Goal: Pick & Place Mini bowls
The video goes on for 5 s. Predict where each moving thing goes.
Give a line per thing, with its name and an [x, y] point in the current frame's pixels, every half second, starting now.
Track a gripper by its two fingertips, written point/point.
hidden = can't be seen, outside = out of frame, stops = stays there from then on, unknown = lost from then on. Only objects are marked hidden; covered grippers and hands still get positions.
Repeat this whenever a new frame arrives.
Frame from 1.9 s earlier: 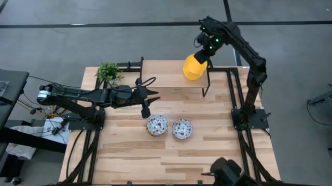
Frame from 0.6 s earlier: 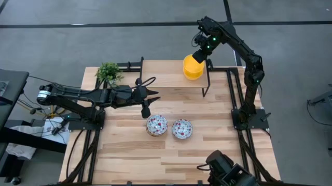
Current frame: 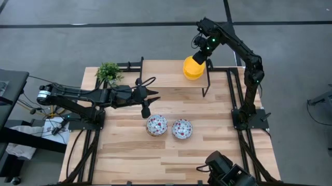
robot's right gripper: [198, 60]/[198, 60] [197, 63]/[197, 63] [197, 63]/[198, 62] [197, 63]/[198, 62] [197, 63]/[199, 61] [203, 57]/[204, 55] [200, 48]/[200, 48] [211, 40]/[211, 40] [212, 46]/[212, 46] [209, 47]/[209, 47] [210, 49]/[210, 49]

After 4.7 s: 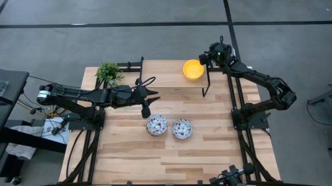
robot's left gripper: [159, 93]/[160, 97] [159, 93]/[160, 97] [159, 93]/[160, 97] [159, 94]/[160, 98] [159, 98]/[160, 102] [151, 103]/[151, 107] [144, 106]/[144, 110] [143, 107]/[143, 111] [139, 114]/[138, 118] [133, 117]/[132, 121] [130, 119]/[130, 122]
robot's right gripper: [209, 48]/[209, 48] [210, 50]/[210, 50] [210, 46]/[210, 46] [206, 47]/[206, 47] [196, 70]/[196, 70] [194, 99]/[194, 99] [190, 119]/[190, 119] [183, 120]/[183, 120] [173, 119]/[173, 119] [168, 120]/[168, 120] [168, 124]/[168, 124]

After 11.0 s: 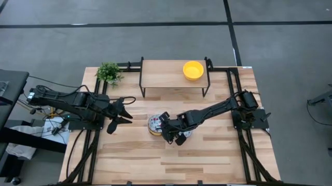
floral patterned bowl: [158, 123] [159, 124] [160, 125] [160, 124] [160, 124] [160, 124] [159, 122] [158, 119] [159, 116] [163, 116] [166, 110]
robot's right gripper: [165, 131]/[165, 131] [166, 133]/[165, 132] [167, 133]/[166, 132] [167, 133]/[166, 132] [168, 133]/[166, 132] [167, 131]/[167, 131] [165, 127]/[165, 127] [165, 125]/[165, 125] [165, 121]/[165, 121] [168, 122]/[168, 122] [170, 114]/[170, 114]

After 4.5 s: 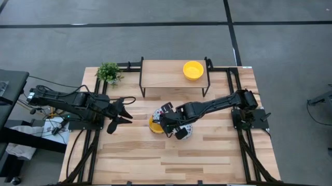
floral patterned bowl: [163, 116] [166, 110] [171, 105] [174, 105] [175, 108] [176, 110] stops
robot's left gripper: [133, 119]/[132, 122] [133, 119]/[132, 122] [133, 119]/[132, 122] [133, 119]/[132, 122] [133, 119]/[132, 122] [133, 119]/[132, 122] [133, 119]/[132, 122] [141, 120]/[140, 124] [149, 121]/[148, 125] [151, 124]/[149, 127] [151, 124]/[149, 128]
robot's right gripper: [168, 122]/[168, 122] [170, 114]/[170, 114] [173, 105]/[173, 105] [175, 106]/[175, 106] [176, 112]/[176, 112] [177, 117]/[176, 116] [177, 118]/[177, 115] [177, 114]/[177, 111] [183, 109]/[183, 106] [190, 110]/[190, 107] [192, 111]/[192, 108]

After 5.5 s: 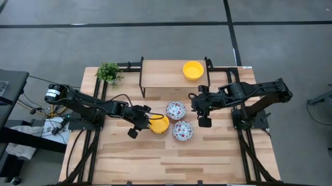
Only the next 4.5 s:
yellow bowl: [159, 123] [158, 121] [158, 118] [157, 113] [153, 102] [150, 103] [151, 111] [151, 115] [151, 116] [151, 118]
robot's left gripper: [151, 125]/[149, 128] [151, 126]/[150, 128] [151, 127]/[151, 127] [151, 121]/[151, 121] [147, 111]/[147, 111] [143, 112]/[143, 112] [144, 118]/[143, 118] [143, 120]/[143, 120] [144, 122]/[144, 122] [143, 123]/[143, 123]
robot's right gripper: [192, 111]/[192, 108] [192, 111]/[191, 108] [192, 111]/[191, 108] [189, 110]/[189, 107] [182, 96]/[184, 94] [178, 84]/[179, 83] [164, 104]/[164, 103] [162, 111]/[162, 109] [160, 111]/[161, 109] [159, 115]/[160, 112]

